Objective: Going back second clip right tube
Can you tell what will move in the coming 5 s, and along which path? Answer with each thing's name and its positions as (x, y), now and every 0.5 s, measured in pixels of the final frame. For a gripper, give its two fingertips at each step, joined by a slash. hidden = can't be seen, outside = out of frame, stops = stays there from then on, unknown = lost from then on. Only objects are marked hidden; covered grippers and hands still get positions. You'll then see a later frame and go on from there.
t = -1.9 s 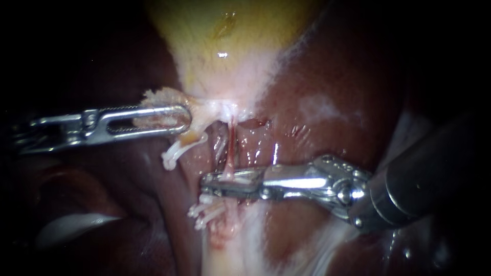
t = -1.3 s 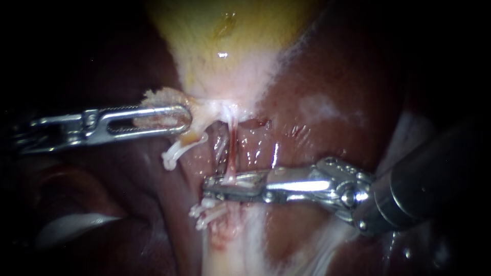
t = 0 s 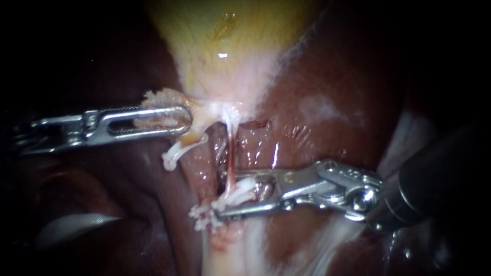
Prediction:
white surgical clip: (235, 193) (254, 188) (259, 189) (263, 189) (252, 187) (237, 184) (236, 183) (255, 182) (273, 181) (284, 179) (289, 177)
white surgical clip: (235, 201) (254, 195) (259, 196) (262, 197) (252, 195) (238, 192) (237, 190) (255, 190) (272, 189) (282, 188) (287, 186)
thin red tube: (232, 161) (245, 159) (249, 159) (251, 159) (244, 157) (234, 156) (234, 155) (247, 155) (258, 155) (266, 154) (269, 153)
right gripper: (220, 176)/(215, 215) (247, 166)/(236, 207) (253, 167)/(245, 209) (258, 168)/(249, 210) (244, 166)/(236, 207) (224, 163)/(218, 202) (219, 162)/(215, 200) (242, 162)/(238, 202) (265, 159)/(260, 201) (276, 156)/(273, 200) (281, 154)/(279, 198)

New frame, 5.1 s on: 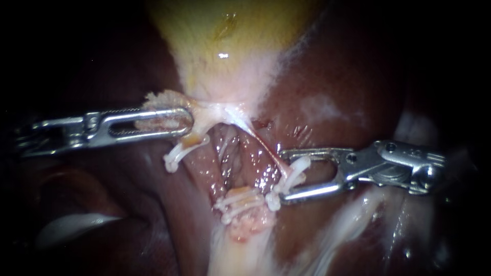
white surgical clip: (290, 177) (280, 177) (247, 178) (240, 180) (242, 184) (245, 174) (242, 179) (239, 186) (244, 186) (244, 184) (243, 182)
white surgical clip: (288, 186) (279, 186) (246, 188) (240, 188) (241, 192) (243, 183) (241, 188) (238, 195) (243, 195) (242, 193) (242, 191)
thin red tube: (270, 153) (264, 153) (240, 154) (237, 154) (238, 156) (242, 152) (241, 154) stops
right gripper: (282, 153)/(280, 198) (275, 152)/(271, 197) (235, 158)/(233, 202) (228, 159)/(225, 202) (228, 162)/(226, 207) (230, 149)/(228, 194) (237, 159)/(232, 204) (245, 174)/(237, 220) (251, 174)/(245, 221) (266, 161)/(264, 206) (280, 149)/(281, 193)

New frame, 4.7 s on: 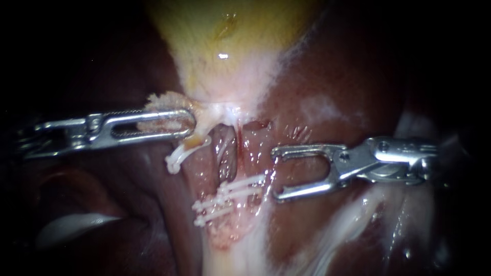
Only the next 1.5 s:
left gripper: (196, 124)/(192, 118) (201, 126)/(198, 119) (207, 127)/(203, 120) (212, 128)/(208, 121)
right gripper: (274, 152)/(274, 195) (284, 146)/(286, 192) (295, 141)/(297, 188) (303, 136)/(307, 186)

